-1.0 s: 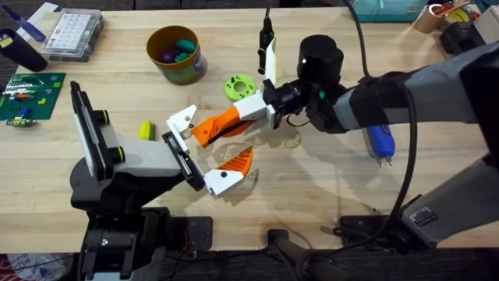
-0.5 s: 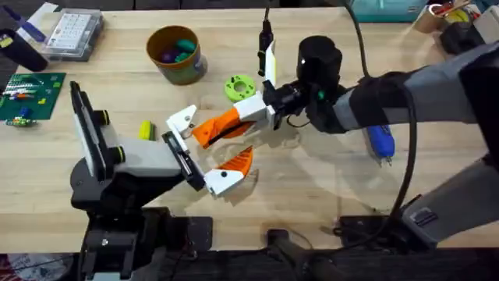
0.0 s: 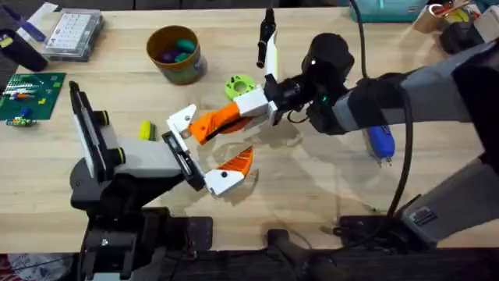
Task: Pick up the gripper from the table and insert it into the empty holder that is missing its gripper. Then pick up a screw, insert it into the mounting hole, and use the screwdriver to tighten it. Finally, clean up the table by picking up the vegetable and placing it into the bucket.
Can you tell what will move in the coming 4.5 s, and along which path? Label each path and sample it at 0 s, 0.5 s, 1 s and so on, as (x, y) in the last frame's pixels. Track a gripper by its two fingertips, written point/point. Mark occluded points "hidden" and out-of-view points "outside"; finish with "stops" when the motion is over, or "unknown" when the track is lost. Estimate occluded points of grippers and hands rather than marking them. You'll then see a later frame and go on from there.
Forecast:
robot's right gripper: (217, 124)/(217, 124) (217, 124)/(217, 124) (216, 124)/(216, 124) (216, 120)/(216, 120) (214, 116)/(214, 116) (209, 118)/(209, 118) (203, 120)/(203, 120) (202, 119)/(202, 119) (202, 119)/(202, 119) (203, 120)/(208, 123)

